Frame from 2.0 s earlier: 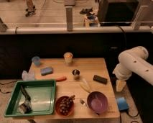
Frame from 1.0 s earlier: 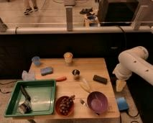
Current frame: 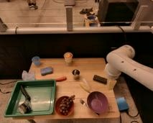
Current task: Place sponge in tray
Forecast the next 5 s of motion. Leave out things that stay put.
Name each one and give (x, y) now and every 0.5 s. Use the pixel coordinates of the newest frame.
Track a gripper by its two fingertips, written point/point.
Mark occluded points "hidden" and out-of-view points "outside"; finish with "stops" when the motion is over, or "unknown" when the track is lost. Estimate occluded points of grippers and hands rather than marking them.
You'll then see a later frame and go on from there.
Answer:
robot's right gripper: (109, 87)/(104, 70) (100, 85)/(94, 69) (92, 83)/(85, 67) (85, 80)/(78, 65) (80, 77)/(72, 63) (77, 76)/(69, 62) (75, 74)/(66, 61) (72, 73)/(63, 61) (71, 73)/(61, 60) (69, 72)/(59, 60) (68, 72)/(58, 60)

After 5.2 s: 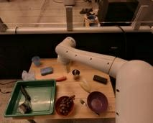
robot's right gripper: (67, 72)/(57, 60) (65, 71)/(55, 60) (63, 71)/(53, 60) (61, 70)/(51, 60) (59, 69)/(48, 59) (58, 69)/(47, 60) (57, 69)/(46, 60) (56, 69)/(45, 60) (55, 69)/(44, 60) (55, 69)/(44, 61) (54, 70)/(43, 62)

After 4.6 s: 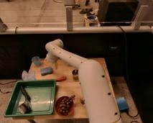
robot's right gripper: (55, 69)/(44, 61) (54, 70)/(43, 62) (53, 71)/(42, 64) (52, 72)/(41, 65) (52, 72)/(41, 66) (49, 71)/(43, 68) (46, 68)/(45, 67) (46, 67)/(43, 66) (50, 68)/(40, 64) (49, 67)/(40, 63) (49, 67)/(39, 62)

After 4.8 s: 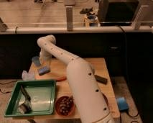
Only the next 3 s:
robot's right gripper: (48, 67)/(40, 63) (49, 67)/(39, 62) (51, 67)/(38, 60) (51, 67)/(38, 61) (52, 68)/(39, 61) (52, 68)/(39, 61) (51, 69)/(38, 62)

